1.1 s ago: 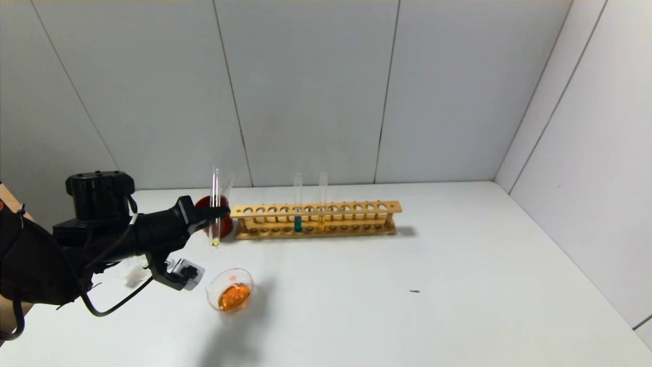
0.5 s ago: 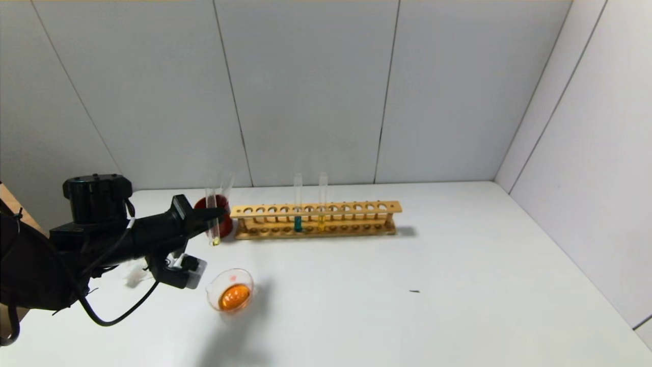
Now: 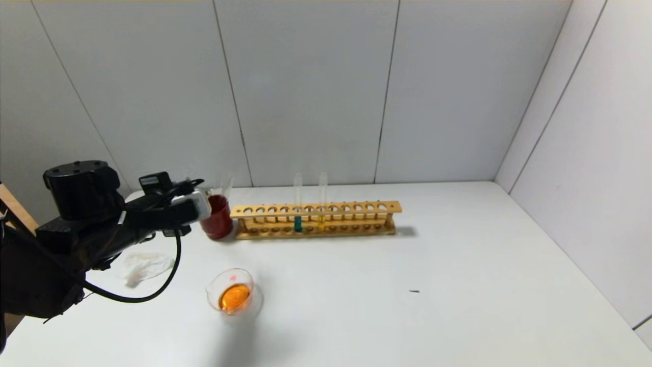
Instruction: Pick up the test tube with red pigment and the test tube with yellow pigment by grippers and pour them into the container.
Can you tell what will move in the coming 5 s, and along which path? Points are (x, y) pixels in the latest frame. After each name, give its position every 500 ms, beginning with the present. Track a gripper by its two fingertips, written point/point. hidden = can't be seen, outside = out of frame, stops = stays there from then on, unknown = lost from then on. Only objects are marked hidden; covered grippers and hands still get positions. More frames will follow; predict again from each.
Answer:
glass test tube with yellow residue: (194, 194) (197, 169) (183, 167) (190, 171) (196, 180) (201, 189) (203, 196) (210, 200) stops
robot's left gripper: (204, 188)/(206, 195) (204, 165)/(210, 170) (184, 159)/(191, 160) (192, 163)/(198, 163) (197, 172)/(202, 173) (201, 178)/(206, 178) (202, 184)/(208, 184) (196, 183)/(215, 184) (182, 168)/(218, 171) (143, 146)/(188, 152) outside/(59, 183)

